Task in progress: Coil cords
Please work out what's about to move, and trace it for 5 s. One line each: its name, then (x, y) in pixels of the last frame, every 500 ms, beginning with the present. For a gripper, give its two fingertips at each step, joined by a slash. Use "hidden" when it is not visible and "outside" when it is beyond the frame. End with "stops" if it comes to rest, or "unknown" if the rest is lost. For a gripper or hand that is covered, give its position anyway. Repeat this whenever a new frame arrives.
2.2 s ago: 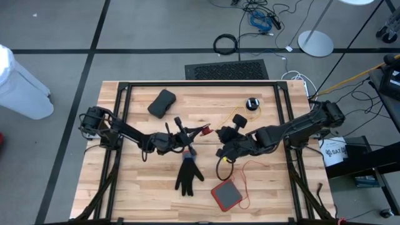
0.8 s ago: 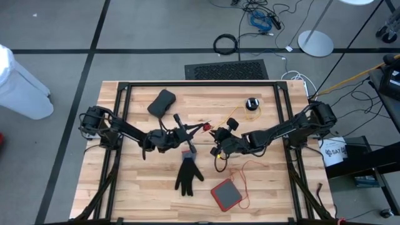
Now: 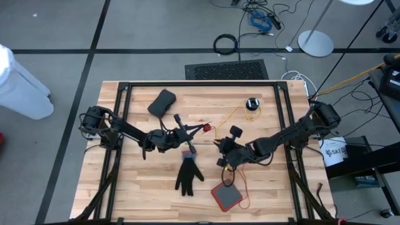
red wire spool: (207, 128) (207, 128) (207, 128) (208, 128) (208, 127) (208, 126) (208, 128) (208, 134) (207, 139) (206, 142) (206, 142)
robot's left gripper: (203, 125)/(203, 125) (203, 125)/(203, 125) (203, 125)/(203, 125) (205, 128)/(205, 128) (205, 124)/(205, 124) (205, 123)/(205, 123) (204, 125)/(204, 125) (205, 131)/(205, 131) (204, 137)/(204, 137) stops
robot's right gripper: (214, 141)/(215, 140) (216, 144)/(217, 143) (218, 147)/(219, 146) (220, 139)/(220, 139) (210, 137)/(210, 137) (201, 137)/(201, 137) (199, 139)/(199, 139) (211, 136)/(211, 136) (216, 138)/(216, 138) (218, 140)/(218, 139) (219, 148)/(219, 147)

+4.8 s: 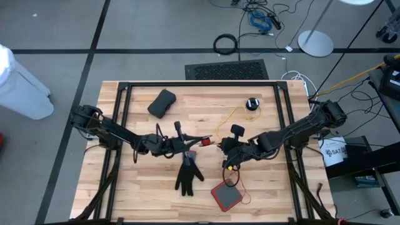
red wire spool: (206, 142) (206, 142) (206, 142) (206, 142) (206, 142) (206, 139) (207, 136) (207, 134) (206, 136) (206, 138) (207, 142)
robot's right gripper: (218, 145)/(219, 144) (220, 150)/(220, 148) (221, 153)/(222, 150) (222, 154)/(222, 151) (222, 155)/(223, 152) (223, 151)/(223, 151) (209, 147)/(209, 147) (198, 141)/(198, 141) (198, 144)/(198, 144) (208, 143)/(208, 143) (216, 142)/(216, 142)

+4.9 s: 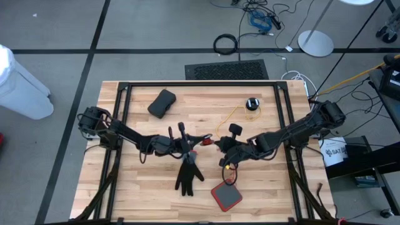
robot's right gripper: (216, 143)/(216, 143) (217, 142)/(217, 141) (219, 145)/(219, 143) (218, 146)/(218, 144) (216, 144)/(216, 143) (221, 153)/(221, 152) (217, 158)/(217, 156) (214, 160)/(215, 156) (212, 155)/(213, 154) (227, 163)/(227, 162) (244, 170)/(244, 170)

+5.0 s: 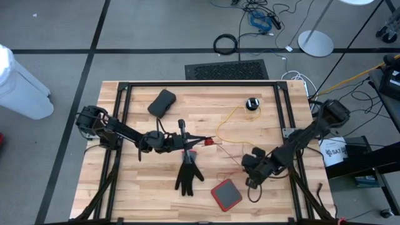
robot's right gripper: (244, 170)/(244, 170) (253, 183)/(253, 183) (258, 190)/(259, 189) (250, 198)/(250, 194) (253, 197)/(254, 195) (258, 185)/(259, 182) (247, 194)/(247, 191) (247, 197)/(248, 195) (242, 184)/(243, 182) (241, 170)/(242, 168) (239, 155)/(240, 155)

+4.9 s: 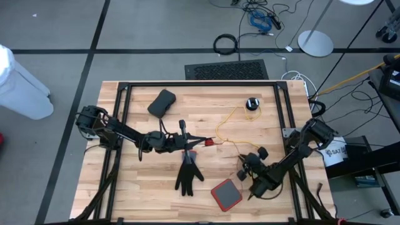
robot's right gripper: (239, 156)/(241, 155) (245, 177)/(245, 177) (256, 195)/(256, 195) (240, 164)/(242, 161) (232, 145)/(233, 142) (234, 143)/(235, 141) (233, 151)/(235, 148) (231, 147)/(233, 145) (227, 142)/(227, 142) (211, 137)/(211, 137) (206, 140)/(206, 140)

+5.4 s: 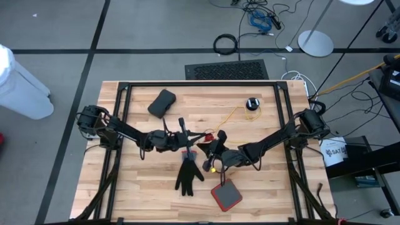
robot's left gripper: (206, 134)/(206, 134) (206, 134)/(206, 134) (206, 136)/(206, 136) (206, 138)/(206, 138) (206, 137)/(206, 137) (206, 139)/(206, 139) (206, 140)/(206, 140) (206, 141)/(206, 141) (206, 140)/(206, 140) (206, 136)/(206, 136) (205, 124)/(205, 124)
robot's right gripper: (198, 144)/(198, 144) (198, 148)/(198, 148) (204, 143)/(204, 143) (215, 139)/(215, 139) (223, 140)/(223, 140) (222, 138)/(222, 138) (222, 136)/(222, 136) (225, 133)/(225, 133) (231, 134)/(231, 134) (220, 137)/(220, 137) (207, 137)/(207, 137)

